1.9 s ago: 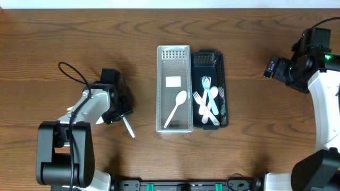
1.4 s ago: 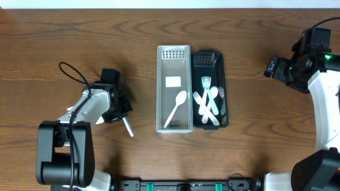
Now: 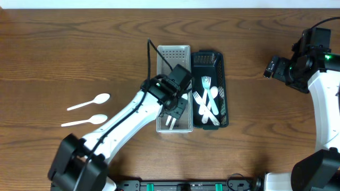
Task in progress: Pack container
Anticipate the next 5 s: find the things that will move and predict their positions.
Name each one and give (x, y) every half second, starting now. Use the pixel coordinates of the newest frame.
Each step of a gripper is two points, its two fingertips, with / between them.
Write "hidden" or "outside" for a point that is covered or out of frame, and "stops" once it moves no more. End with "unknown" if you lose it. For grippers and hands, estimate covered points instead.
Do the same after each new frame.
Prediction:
white plastic spoon: (89, 102) (89, 102) (89, 102) (89, 102) (89, 102) (90, 101) (92, 97) hidden (172, 94) stops
robot's left gripper: (169, 102)/(180, 109) (103, 77)/(129, 87) (68, 80)/(94, 93) (76, 89)/(94, 105) (81, 94)/(96, 109) (85, 96)/(93, 104) (90, 100)/(90, 100) (106, 78)/(107, 78) (176, 89)/(177, 90) (174, 91)/(175, 91) (167, 90)/(181, 93)

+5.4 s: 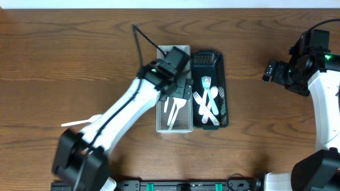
white plastic spoon: (86, 121) (86, 121) (86, 121) (86, 121) (86, 121) (86, 123) (86, 123) (86, 123) (86, 123) (91, 120) (115, 98)
robot's left gripper: (160, 83)/(185, 87) (80, 105)/(86, 76) (80, 129)/(74, 106) (85, 137)/(79, 116) (86, 139)/(81, 120) (82, 134)/(81, 119) (81, 131)/(80, 115) (82, 128)/(82, 116) (86, 126)/(86, 124) (86, 125)/(86, 124) (101, 96)/(101, 96)
robot's right gripper: (264, 76)/(291, 87) (264, 78)/(291, 88) (264, 79)/(290, 90) (263, 82)/(290, 92) (263, 84)/(290, 94) stops

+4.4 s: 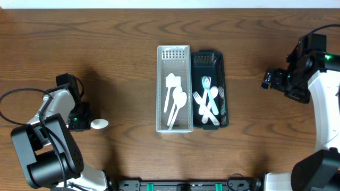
white plastic spoon: (87, 125) (110, 102) (136, 91) (166, 98) (171, 99) stops
robot's left gripper: (86, 125)/(86, 124) (94, 108)/(95, 108) (154, 82)/(154, 82) (174, 93)/(175, 93) (168, 89)/(182, 94) (114, 54)/(145, 54) (78, 56)/(108, 50) (56, 93)/(89, 81) (75, 129)/(103, 119) (78, 137)/(105, 127) (78, 137)/(105, 127)
robot's right gripper: (263, 86)/(290, 96) (263, 86)/(290, 96) (263, 86)/(290, 96) (263, 86)/(290, 96) (263, 84)/(290, 95) (253, 59)/(282, 65) (252, 50)/(283, 53) (262, 92)/(296, 96) (261, 123)/(292, 129) (260, 128)/(291, 135) (260, 128)/(291, 135)

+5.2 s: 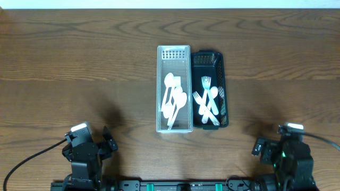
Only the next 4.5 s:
robot's left gripper: (78, 137)/(105, 127) (78, 137)/(105, 127) (78, 137)/(105, 128) (78, 137)/(105, 128) (73, 135)/(100, 124) (90, 113)/(118, 113) (91, 112)/(120, 113) (91, 108)/(120, 109) stops
robot's right gripper: (259, 132)/(290, 138) (250, 104)/(281, 103) (242, 107)/(271, 105) stops

